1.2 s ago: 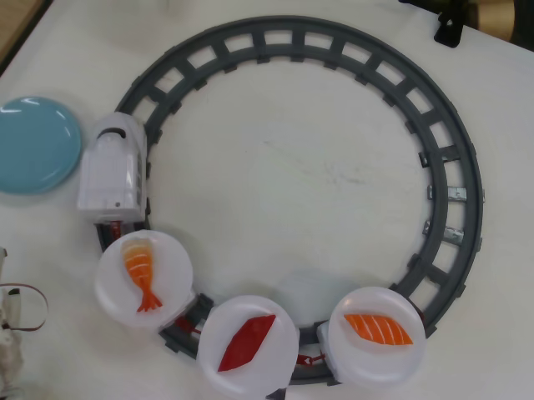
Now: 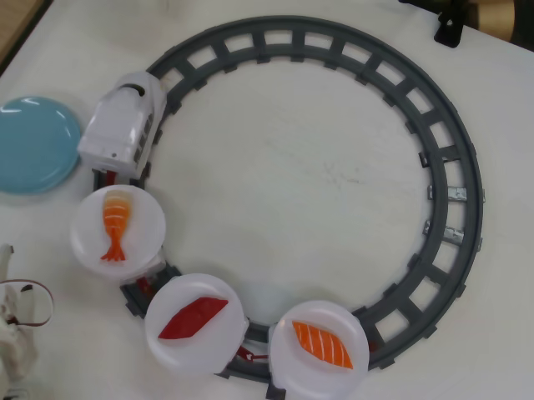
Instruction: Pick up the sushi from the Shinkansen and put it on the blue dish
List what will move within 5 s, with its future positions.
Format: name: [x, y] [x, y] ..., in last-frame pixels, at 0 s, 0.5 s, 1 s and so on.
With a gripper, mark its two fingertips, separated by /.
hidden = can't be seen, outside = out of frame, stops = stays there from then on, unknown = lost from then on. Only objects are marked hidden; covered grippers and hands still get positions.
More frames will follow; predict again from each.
shrimp sushi: [116, 223] [111, 201] [108, 181] [110, 162] [113, 143] [118, 124] [126, 103] [113, 76] [91, 53] hidden hidden
red tuna sushi: [193, 318] [173, 303] [156, 287] [141, 269] [129, 249] [120, 228] [113, 206] [110, 185] [109, 164] [114, 143] [118, 122]
orange salmon sushi: [323, 344] [297, 347] [273, 344] [248, 340] [225, 331] [203, 321] [183, 308] [165, 292] [150, 275] [138, 254] [127, 234]
white toy Shinkansen engine: [124, 125] [133, 108] [144, 93] [157, 78] [171, 66] [187, 56] [204, 45] [223, 37] [241, 31] [261, 29] [280, 27]
train car with white plate: [118, 233] [112, 211] [108, 190] [108, 170] [111, 150] [116, 131] [125, 111] [136, 94] [149, 79] [164, 65] [178, 51]
train car with white plate: [195, 324] [175, 310] [158, 294] [142, 277] [130, 257] [121, 237] [113, 215] [110, 194] [109, 174] [113, 153] [118, 132]
train car with white plate: [319, 351] [294, 352] [269, 350] [244, 346] [221, 337] [200, 326] [179, 313] [161, 297] [146, 280] [135, 260] [124, 239]
white robot gripper: [10, 246]/[30, 287] [58, 168]/[98, 214] [43, 157]/[80, 183] [77, 148]/[113, 172] [85, 140]/[117, 164] [87, 127]/[115, 153] [95, 112]/[117, 134] [89, 89]/[105, 103] [68, 65]/[82, 77] outside outside

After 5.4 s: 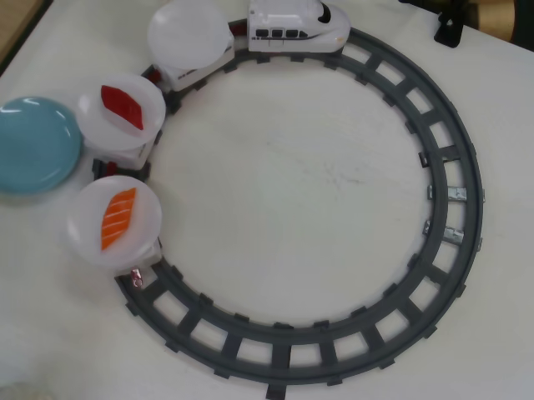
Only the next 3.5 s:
shrimp sushi: hidden [2, 146] [15, 143] [29, 143] [27, 148] stops
red tuna sushi: [122, 106] [132, 88] [143, 72] [156, 57] [171, 43] [187, 32] [205, 23] [223, 15]
orange salmon sushi: [118, 217] [113, 196] [111, 175] [112, 154] [115, 133] [121, 113] [130, 94] [140, 77]
white toy Shinkansen engine: [296, 25] [315, 27] [333, 31] [351, 36] [369, 42] [385, 50] [400, 62] [415, 74]
train car with white plate: [190, 40] [208, 29] [226, 21] [244, 15] [264, 11] [284, 10] [303, 12] [323, 14]
train car with white plate: [121, 115] [132, 98] [143, 82] [157, 68] [171, 55] [186, 44] [204, 33] [222, 23]
train car with white plate: [115, 223] [110, 201] [108, 181] [109, 160] [113, 139] [119, 121] [129, 103] [141, 86]

